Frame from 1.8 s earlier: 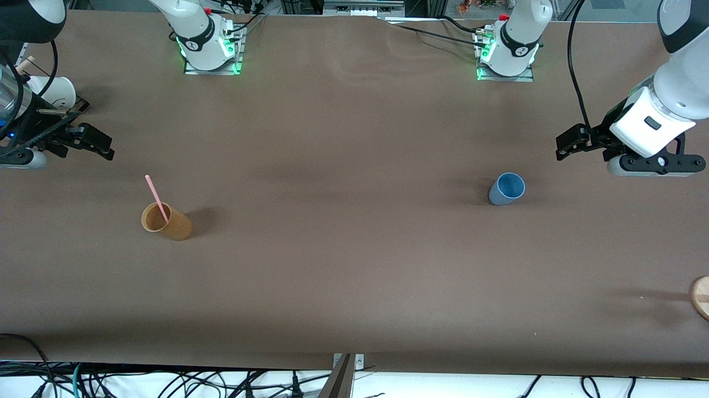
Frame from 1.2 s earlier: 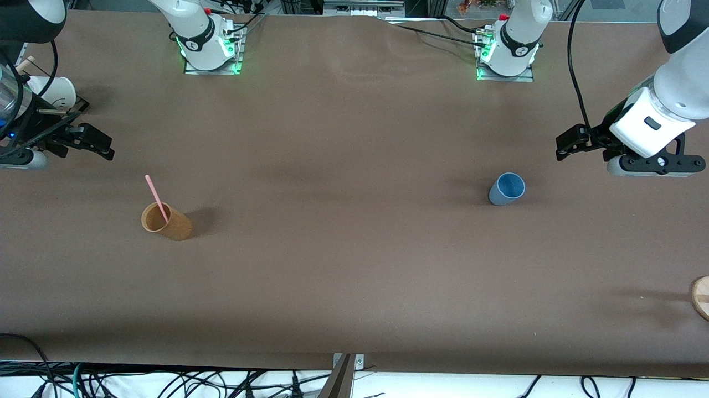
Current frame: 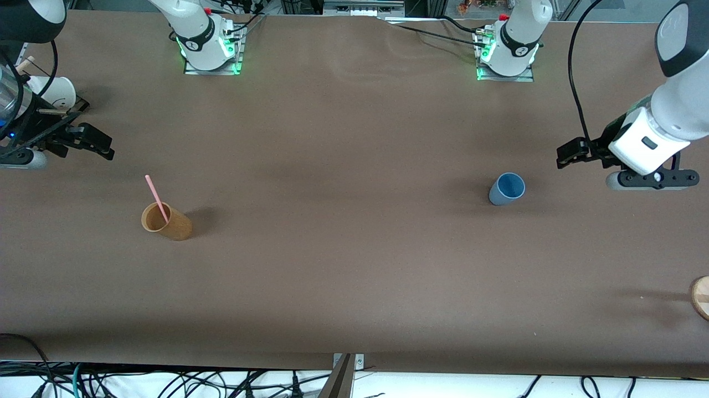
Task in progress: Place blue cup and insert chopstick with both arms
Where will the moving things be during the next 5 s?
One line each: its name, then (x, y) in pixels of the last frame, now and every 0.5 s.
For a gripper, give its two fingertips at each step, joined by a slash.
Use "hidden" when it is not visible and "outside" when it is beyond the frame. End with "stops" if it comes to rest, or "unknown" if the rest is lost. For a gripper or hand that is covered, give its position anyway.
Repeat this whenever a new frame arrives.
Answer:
blue cup: (506, 189) (506, 189) (506, 189) (506, 189) (506, 189) (507, 189) (509, 188) (488, 189) (443, 189) hidden hidden
robot's left gripper: (559, 164)/(601, 164) (565, 183)/(604, 185) (535, 197)/(568, 199) (520, 188)/(551, 191) (512, 186)/(543, 189) (510, 186)/(534, 188) (520, 188)/(522, 188) (516, 194)/(518, 194) (425, 185)/(427, 185) (369, 185)/(371, 184) (354, 189)/(355, 189)

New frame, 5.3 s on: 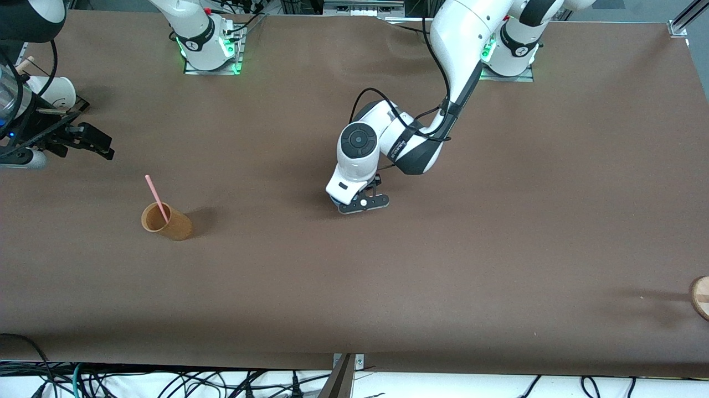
robot's left gripper: (354, 191)/(357, 191) (343, 201)/(364, 197) (363, 209)/(398, 202) (462, 204)/(501, 199) (547, 191)/(587, 187) (592, 163)/(631, 156) (595, 151)/(638, 150) (589, 150)/(631, 150) stops
robot's right gripper: (67, 153)/(110, 156) (67, 153)/(110, 156) (77, 158)/(119, 159) (108, 176)/(147, 176) (113, 179)/(150, 179) (131, 183)/(165, 183) (139, 177)/(165, 177) (150, 174)/(159, 174) (153, 174)/(155, 174) (151, 175)/(153, 175) (145, 171)/(147, 171)

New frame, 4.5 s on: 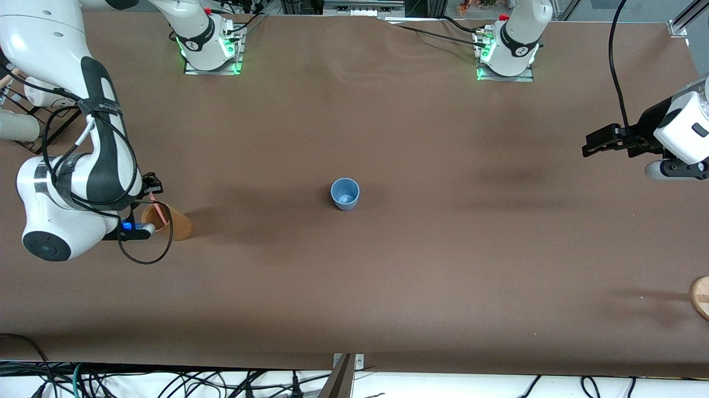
pink chopstick: (156, 202) (152, 199) (147, 195) (143, 191) (199, 183) (255, 174) (305, 165) (328, 159) (331, 163) (331, 169) (331, 174)
robot's right gripper: (151, 175)/(152, 175) (145, 171)/(146, 171) (139, 162)/(140, 162) (131, 150)/(132, 150) (147, 130)/(148, 130) (221, 121)/(222, 120) (280, 119)/(281, 118) (305, 117)/(306, 116) (306, 124)/(308, 123) (307, 129)/(308, 128) (309, 137)/(310, 136)

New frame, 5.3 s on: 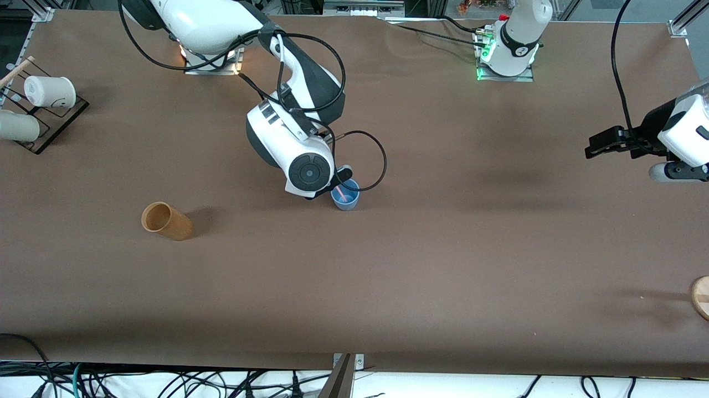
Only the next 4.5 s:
robot's right gripper: (309, 142)/(310, 141) (312, 150)/(315, 148) (307, 160)/(326, 150) (288, 155)/(320, 139) (219, 158)/(256, 146) (163, 178)/(202, 170) (119, 191)/(157, 190) (88, 163)/(125, 165) (55, 119)/(95, 123) (56, 125)/(98, 126)

